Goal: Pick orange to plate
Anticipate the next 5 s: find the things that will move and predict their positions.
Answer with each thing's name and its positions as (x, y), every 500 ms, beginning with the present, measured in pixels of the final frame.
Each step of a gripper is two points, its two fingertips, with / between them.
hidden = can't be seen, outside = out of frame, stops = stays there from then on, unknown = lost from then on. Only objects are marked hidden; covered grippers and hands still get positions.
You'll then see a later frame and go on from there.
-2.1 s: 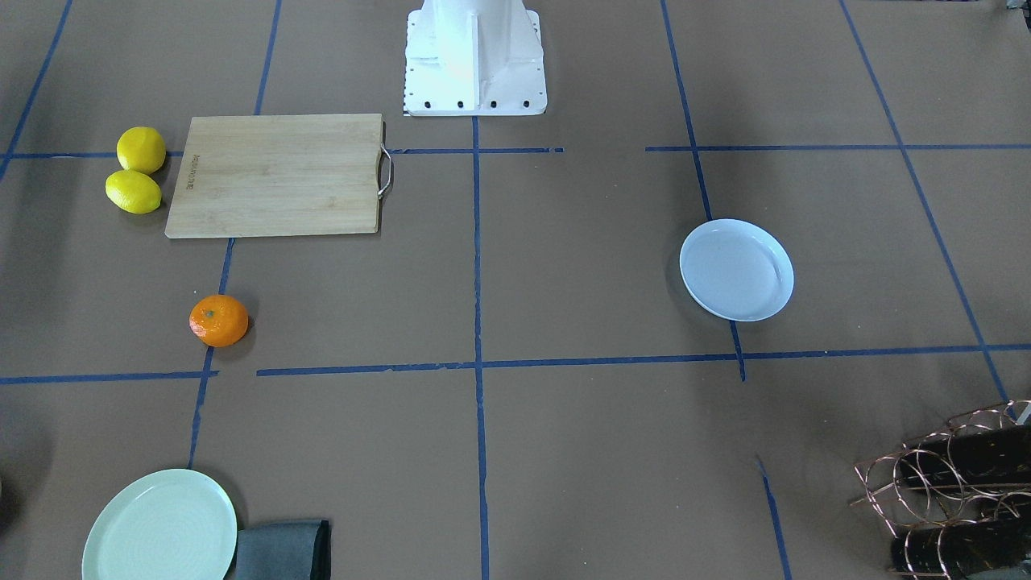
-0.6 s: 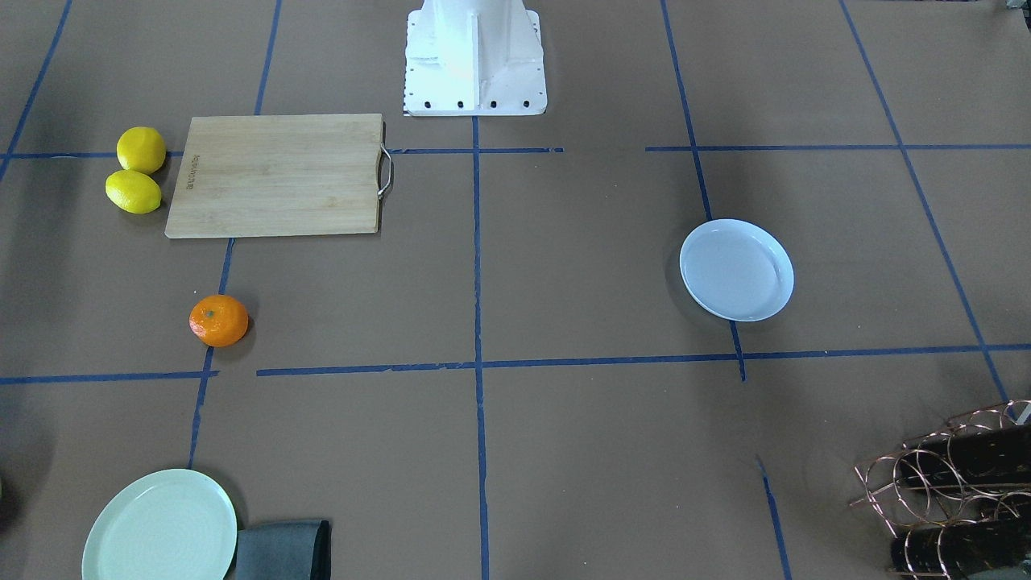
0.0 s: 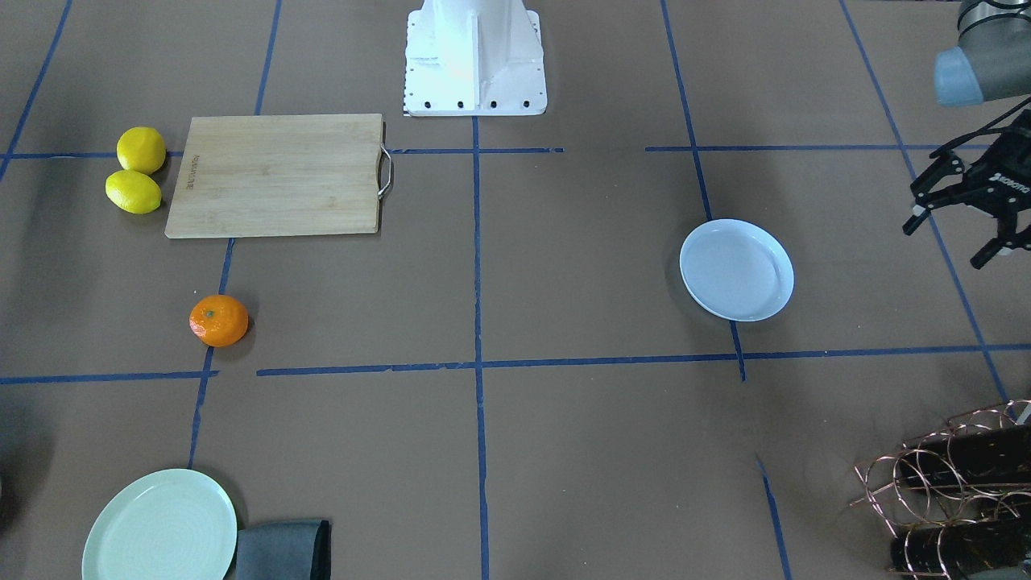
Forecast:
light blue plate: (736, 269) (736, 269) (736, 269) (736, 269) (735, 268) (731, 265) (700, 254) (638, 260) (565, 281) (491, 302) (476, 307)
robot's left gripper: (973, 265)/(908, 235) (871, 273)/(816, 261) (831, 272)/(783, 265) (817, 274)/(773, 267) (806, 277)/(774, 272) (786, 276)/(785, 275) (758, 257)/(756, 257) (681, 287)/(680, 286) (560, 319)/(558, 319) (535, 313)/(533, 313) (554, 317)/(530, 312)

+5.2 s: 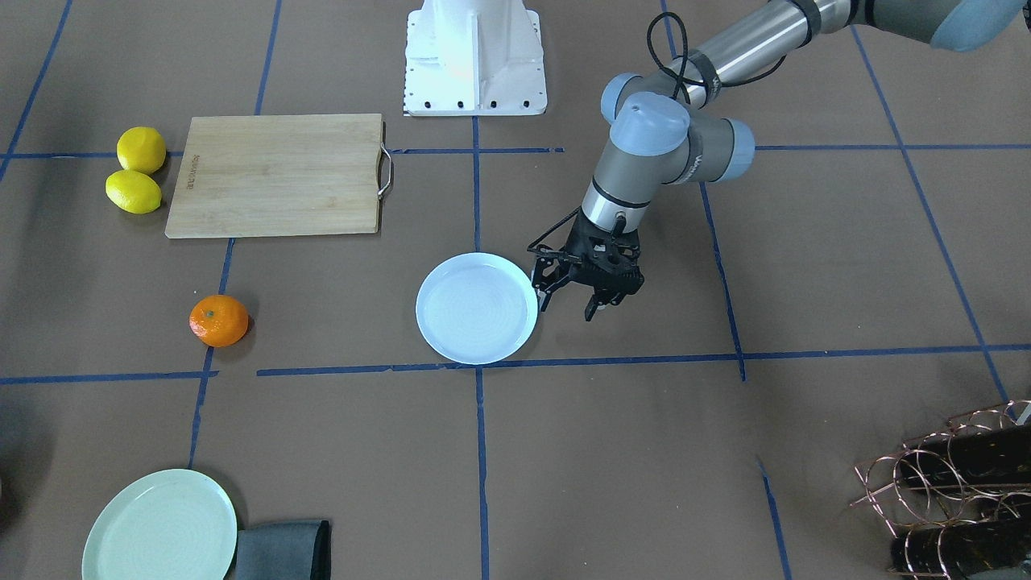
orange: (219, 321) (219, 321) (219, 321) (219, 321) (219, 321) (219, 321) (219, 321) (219, 321) (219, 321) (256, 322) (320, 320)
robot's left gripper: (583, 318)/(547, 309) (740, 294)/(675, 280) (966, 296)/(888, 278) outside outside outside stops
robot's right gripper: outside outside outside outside (89, 269)/(19, 295) (203, 300)/(136, 320) (245, 323)/(181, 341) (251, 325)/(189, 342) (248, 326)/(189, 342) (266, 329)/(216, 342) (384, 326)/(333, 332)

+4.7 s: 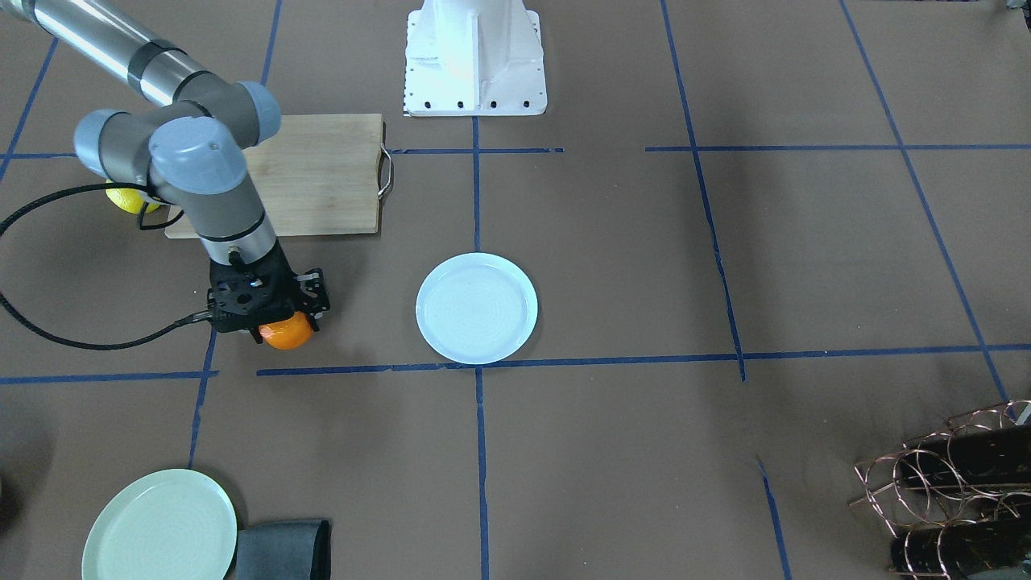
orange: (285, 324) (353, 316) (421, 309) (475, 303) stops
robot's right gripper: (312, 330)/(261, 341) (452, 325)/(403, 329) (500, 319)/(453, 319) (502, 315)/(450, 315) (494, 322)/(435, 325) (357, 324)/(287, 343) (84, 305)/outside outside outside outside outside

